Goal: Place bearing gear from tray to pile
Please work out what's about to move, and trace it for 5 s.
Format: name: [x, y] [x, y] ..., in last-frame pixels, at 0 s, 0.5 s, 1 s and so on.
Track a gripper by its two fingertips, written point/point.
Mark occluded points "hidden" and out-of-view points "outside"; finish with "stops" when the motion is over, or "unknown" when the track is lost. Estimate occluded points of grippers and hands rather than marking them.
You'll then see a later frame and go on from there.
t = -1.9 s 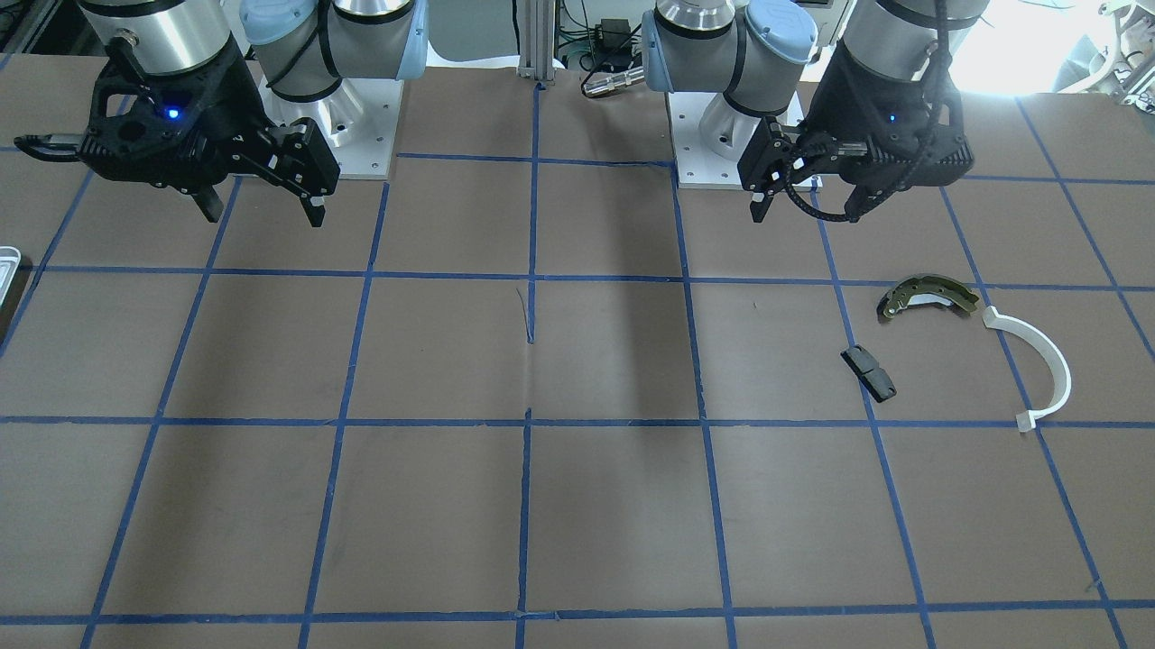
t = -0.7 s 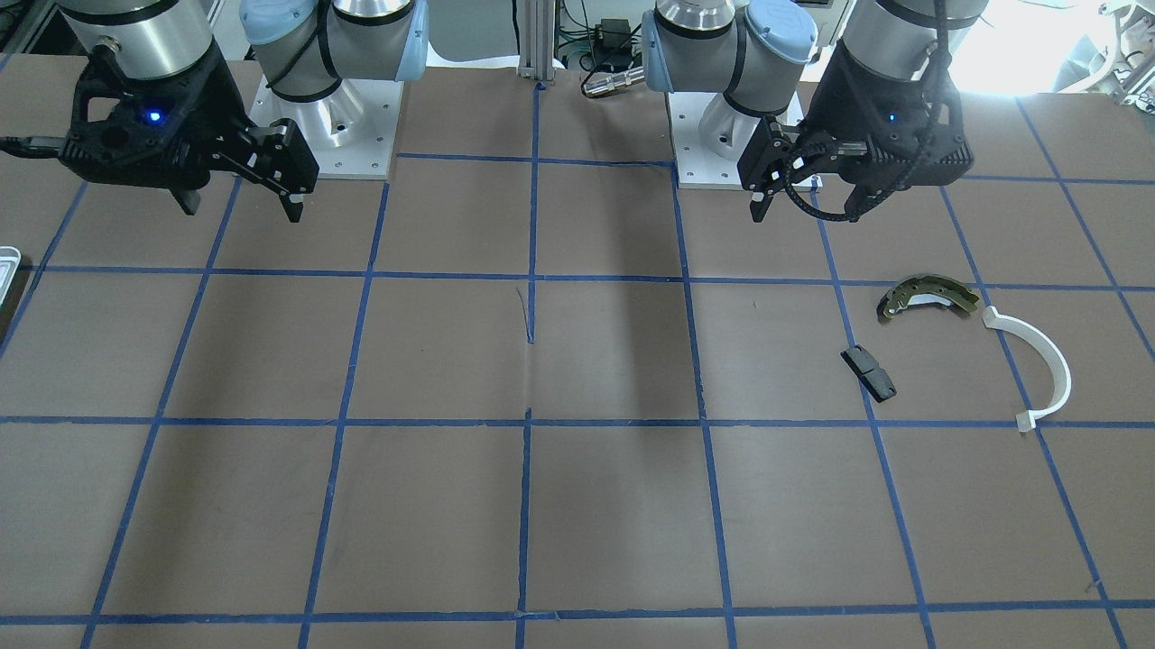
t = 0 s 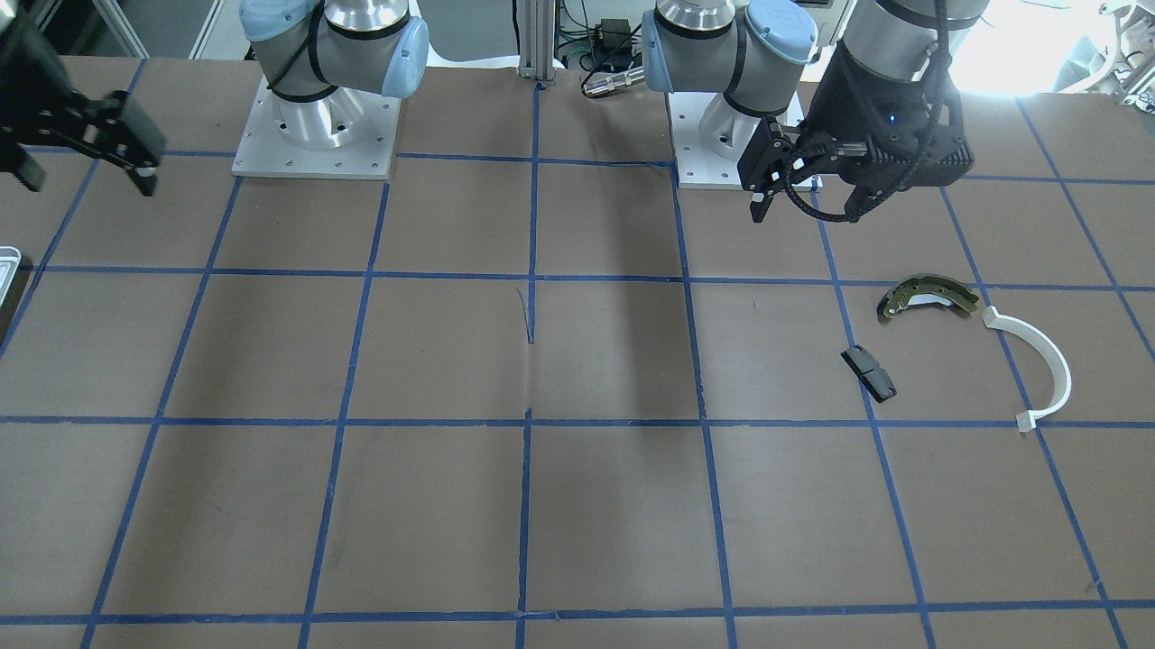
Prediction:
robot's right gripper: outside outside outside outside outside outside outside outside outside [58, 305]/[38, 304] [331, 360]/[313, 357]

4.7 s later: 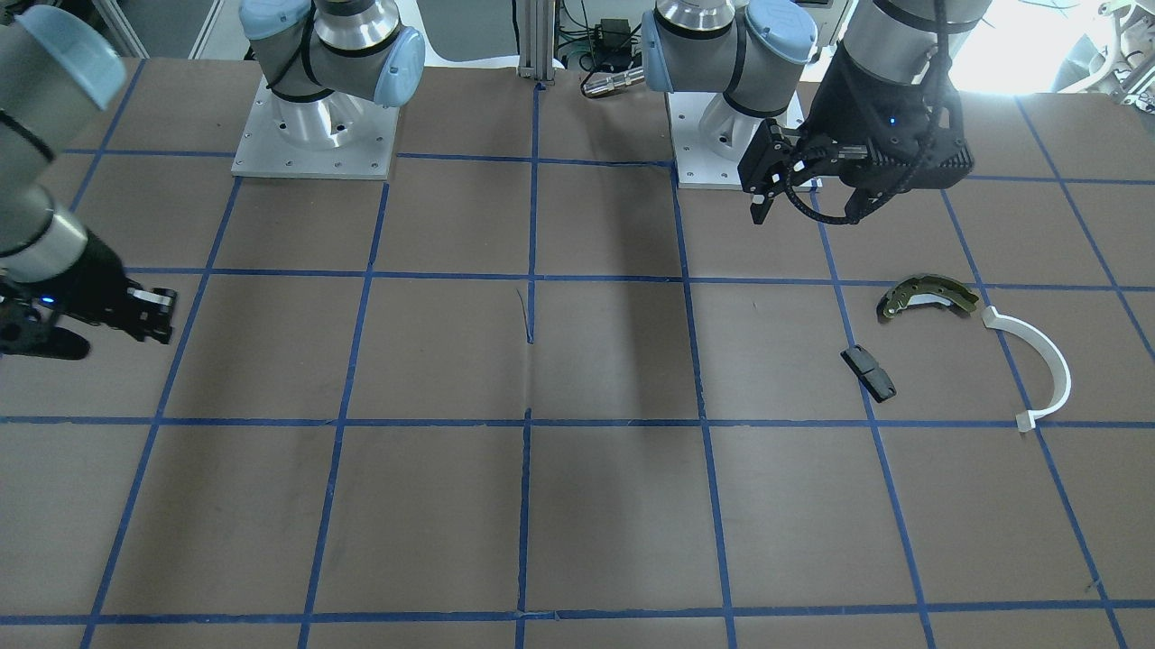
robot's left gripper: [844, 220]/[758, 220] [843, 223]/[757, 222] [843, 223]/[757, 223] [843, 224]/[758, 224] [842, 227]/[757, 227] [760, 282]/[679, 286] [603, 357]/[532, 368] [543, 394]/[478, 409] [527, 401]/[476, 414] [510, 405]/[494, 409] [598, 394]/[580, 397]
robot's right gripper: [172, 335]/[153, 333] [427, 364]/[410, 361] [510, 366]/[493, 364] [529, 368]/[492, 364] [439, 393]/[369, 383] [145, 363]/[64, 361] outside outside outside outside outside

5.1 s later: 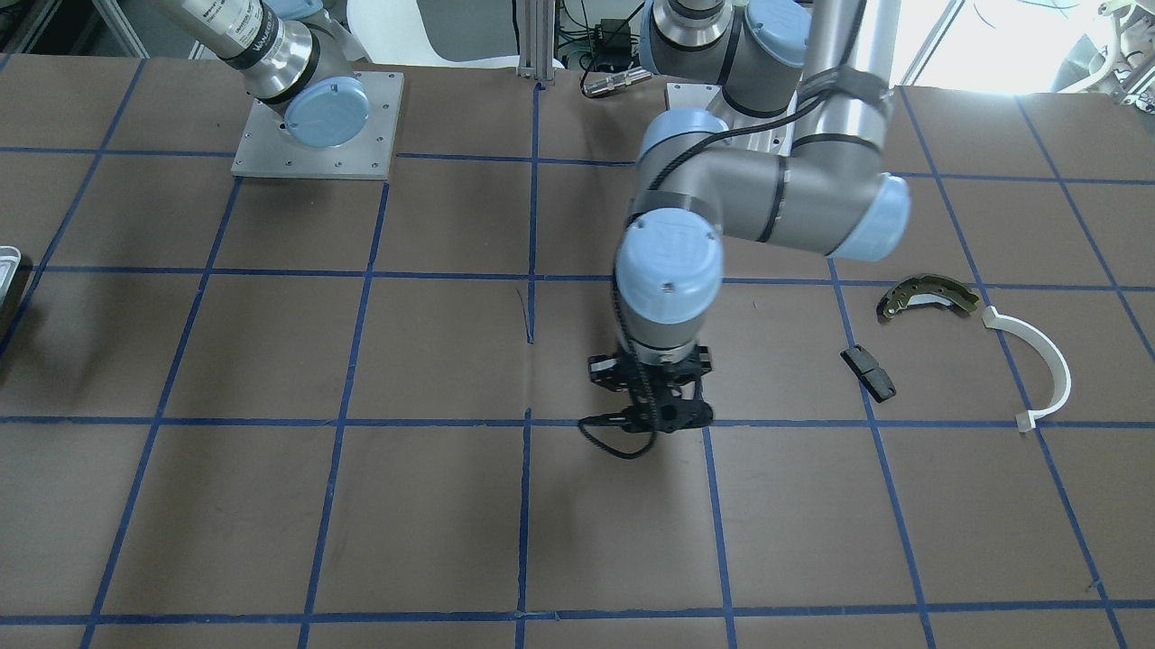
robot's left gripper: [650, 390]/[632, 392] [856, 367]/[838, 366] [939, 372]/[923, 370] [935, 387]/[917, 386] [987, 401]/[923, 393] [968, 403]/[897, 390] [895, 403]/[824, 395] [817, 401]/[746, 396] [780, 386]/[711, 384] [784, 386]/[715, 385] [750, 391]/[681, 395]
robot's right gripper: outside outside outside outside outside [38, 298]/[24, 312] [237, 340]/[220, 350] [422, 363]/[404, 368] [529, 387]/[512, 389] [538, 400]/[494, 402] [453, 361]/[371, 364]

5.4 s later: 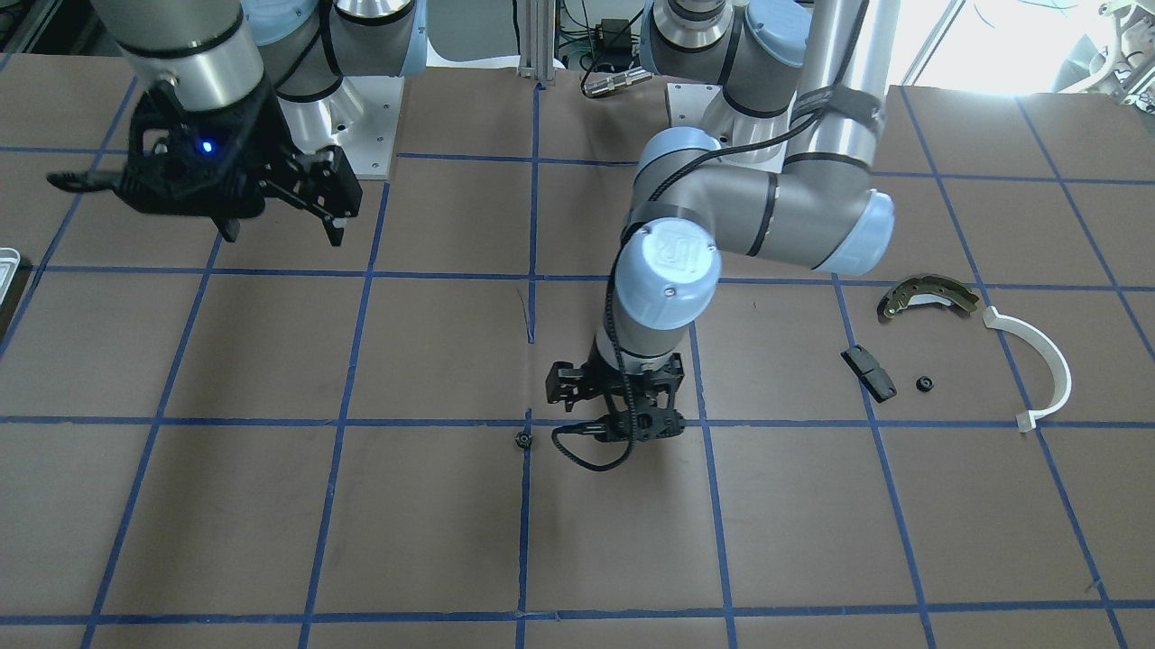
robot's left gripper: [639, 399]/[572, 405] [552, 418]/[489, 422] [544, 433]/[486, 437] [527, 438]/[503, 440] [547, 441]/[530, 443] [703, 433]/[685, 432] [881, 415]/[864, 411] [971, 414]/[955, 409] [964, 409]/[949, 403] [954, 400]/[939, 395] [958, 398]/[933, 389]
robot's right gripper: [334, 238]/[239, 234] [319, 197]/[224, 191] [324, 197]/[229, 192] stops

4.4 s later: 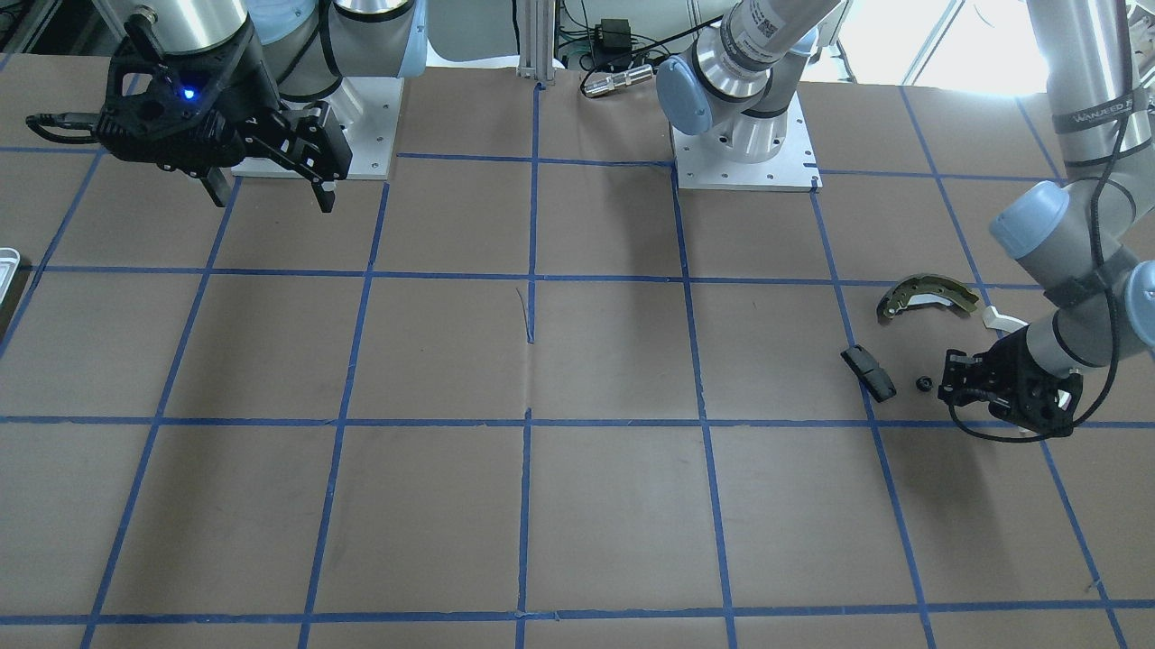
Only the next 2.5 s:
robot's left gripper: [954, 401]/[939, 396] [954, 398]/[932, 390] [975, 393]/[918, 375] [900, 351]/[832, 339] [822, 254]/[738, 248] [818, 232]/[734, 226]
robot's right gripper: [324, 205]/[229, 200] [324, 205]/[228, 200] [317, 222]/[219, 217] [317, 243]/[217, 238] [331, 227]/[234, 228] [327, 234]/[226, 238]

